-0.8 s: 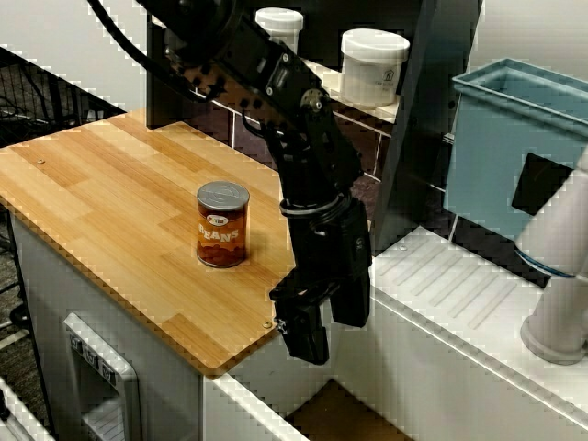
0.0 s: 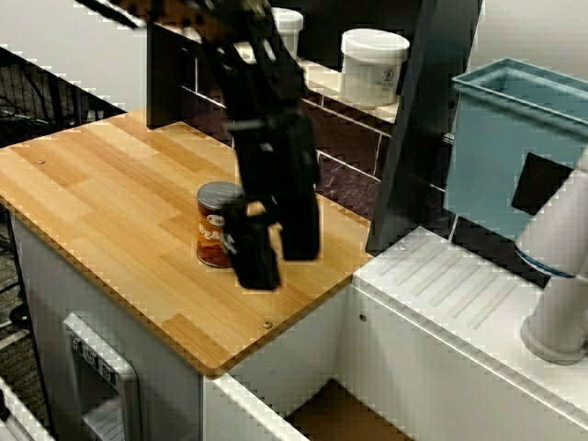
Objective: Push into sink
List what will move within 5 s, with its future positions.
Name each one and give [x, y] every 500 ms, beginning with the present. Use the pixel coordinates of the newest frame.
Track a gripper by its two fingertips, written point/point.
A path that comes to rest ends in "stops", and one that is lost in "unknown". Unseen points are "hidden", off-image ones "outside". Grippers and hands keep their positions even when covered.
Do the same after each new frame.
orange can of beans: [222, 225] [222, 225] [222, 225] [222, 225] [229, 218] [235, 210] [235, 210] [235, 210] [235, 210] [250, 216] [298, 234]
black robot gripper: [261, 285]/[301, 255] [168, 200]/[194, 166] [118, 162]/[134, 125] [120, 158]/[121, 119] [158, 202]/[159, 159] [187, 238]/[191, 193] [176, 213]/[181, 171] [181, 191]/[184, 152] [186, 193]/[188, 154] [221, 219]/[222, 178] [263, 232]/[264, 189]

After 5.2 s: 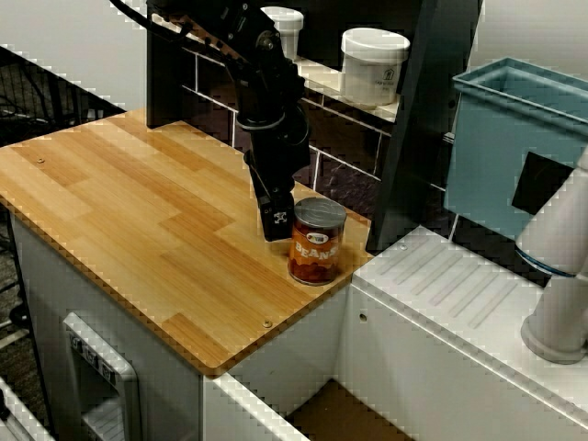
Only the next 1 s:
orange can of beans: [317, 242] [348, 280] [413, 437]
black robot gripper: [279, 237]/[280, 193] [297, 249]/[298, 203] [306, 246]/[307, 200]

